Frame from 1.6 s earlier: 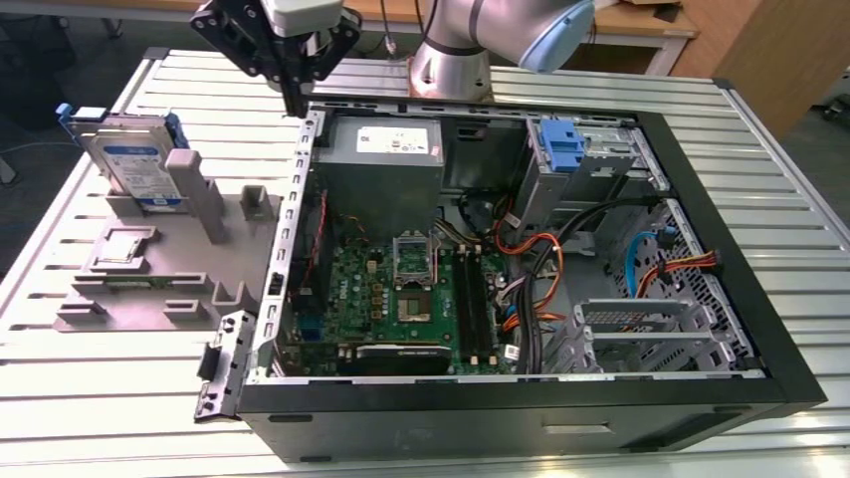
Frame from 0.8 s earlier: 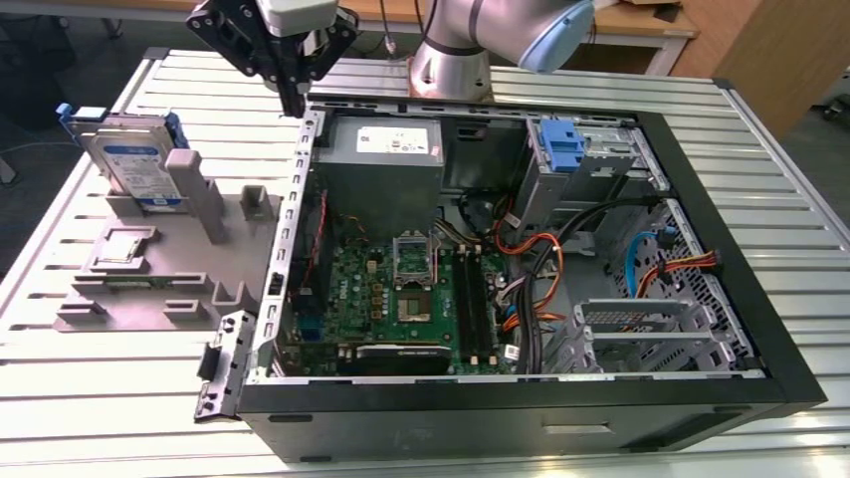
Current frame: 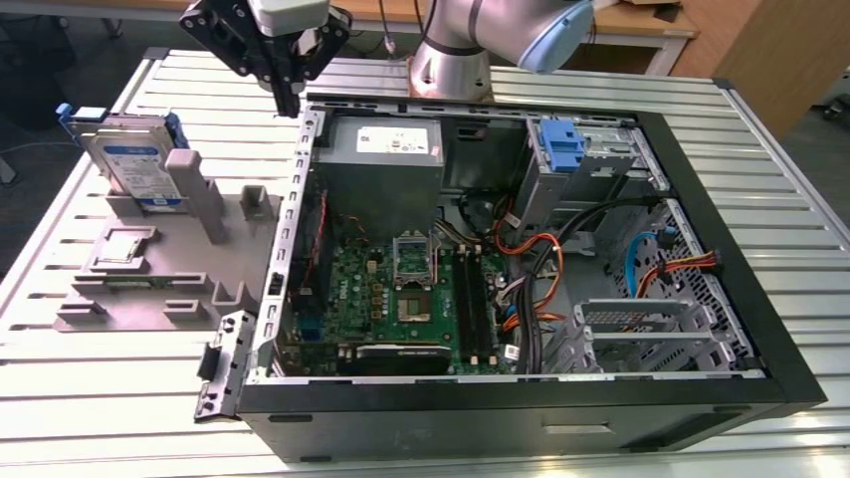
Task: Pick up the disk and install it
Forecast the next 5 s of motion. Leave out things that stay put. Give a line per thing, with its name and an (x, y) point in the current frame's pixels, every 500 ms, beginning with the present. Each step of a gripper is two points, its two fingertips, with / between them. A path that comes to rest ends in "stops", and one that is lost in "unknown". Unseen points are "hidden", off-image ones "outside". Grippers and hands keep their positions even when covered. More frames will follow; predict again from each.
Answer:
black robot gripper: (283, 116)/(294, 117) (282, 116)/(292, 117) (281, 116)/(290, 117) (279, 116)/(289, 117) (277, 116)/(288, 117) (275, 115)/(285, 116) (271, 113)/(282, 115) (268, 112)/(278, 113) (264, 110)/(275, 112) (251, 107)/(262, 108) (237, 105)/(248, 107)

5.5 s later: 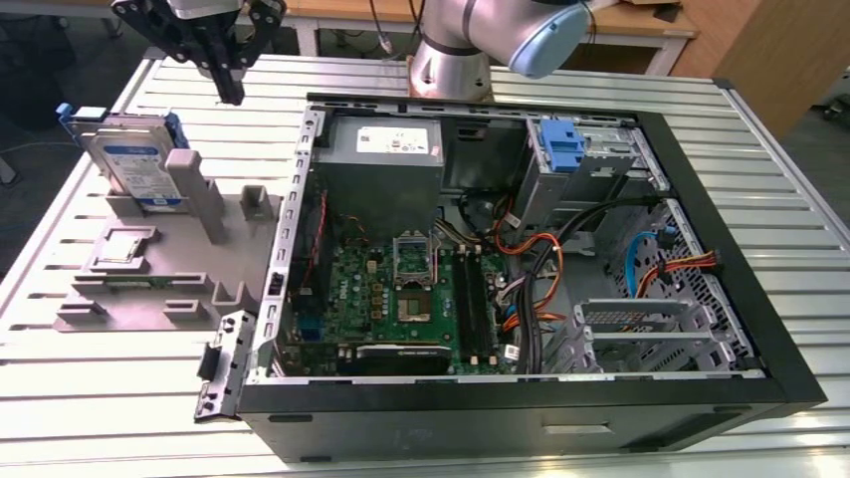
black robot gripper: (227, 104)/(238, 105) (221, 102)/(232, 104) (219, 102)/(230, 104) (216, 102)/(227, 104) (213, 102)/(225, 104) (210, 102)/(222, 104) (208, 102)/(220, 104) (206, 102)/(218, 104) stops

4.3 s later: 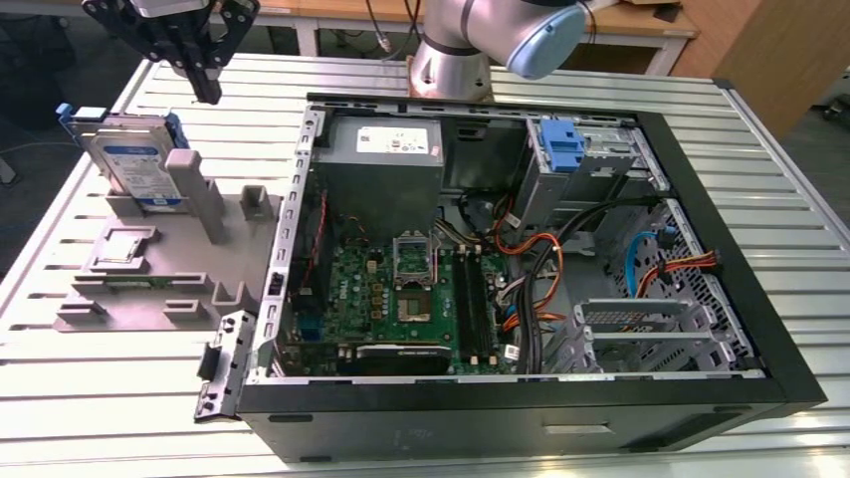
black robot gripper: (203, 102)/(215, 104) (201, 102)/(213, 104) (199, 102)/(211, 104) (197, 102)/(209, 104) (194, 102)/(206, 104) (191, 102)/(203, 104) (188, 102)/(200, 104) (186, 102)/(198, 104) (183, 102)/(195, 104) stops

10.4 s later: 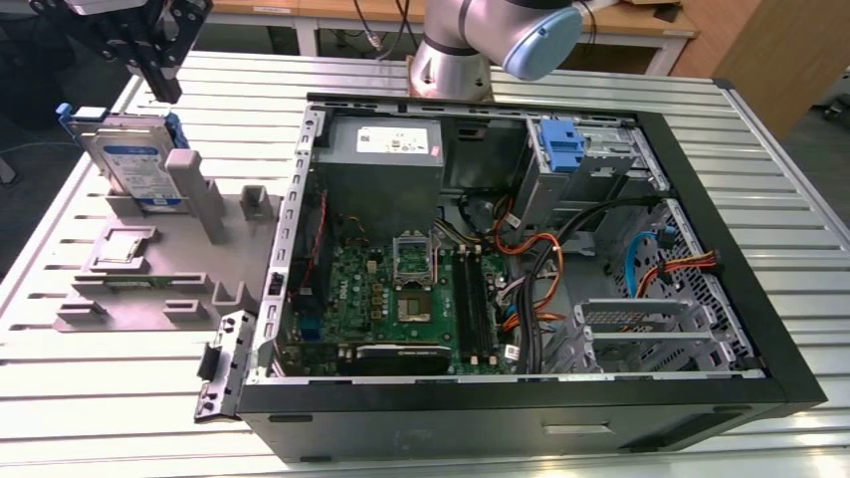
black robot gripper: (161, 102)/(173, 104) (160, 102)/(172, 104) (154, 102)/(166, 103) (145, 101)/(157, 102) (139, 100)/(150, 102) (133, 100)/(143, 101) (127, 100)/(139, 101) (124, 100)/(136, 101) (121, 100)/(133, 101) stops

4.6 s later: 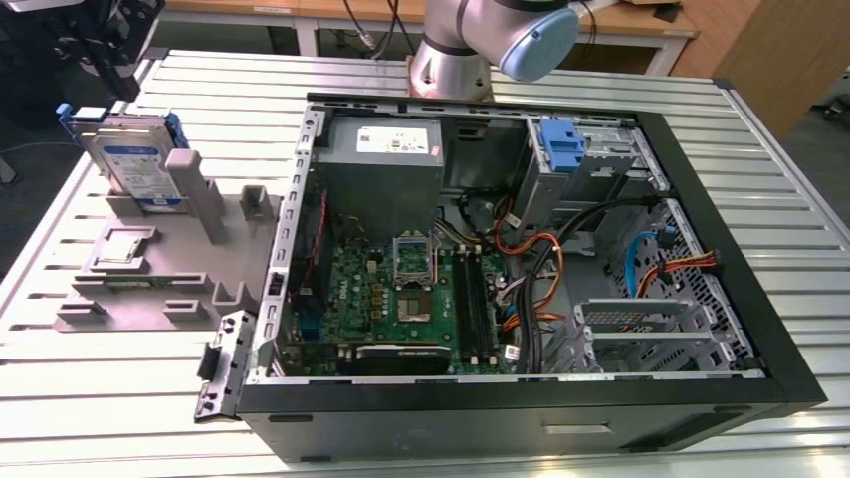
black robot gripper: (120, 100)/(131, 101) (114, 100)/(126, 101) (109, 100)/(121, 101) (104, 100)/(116, 101) (99, 100)/(111, 101) (94, 100)/(106, 101) (89, 100)/(100, 101) (76, 98)/(88, 99) (61, 94)/(72, 96) stops

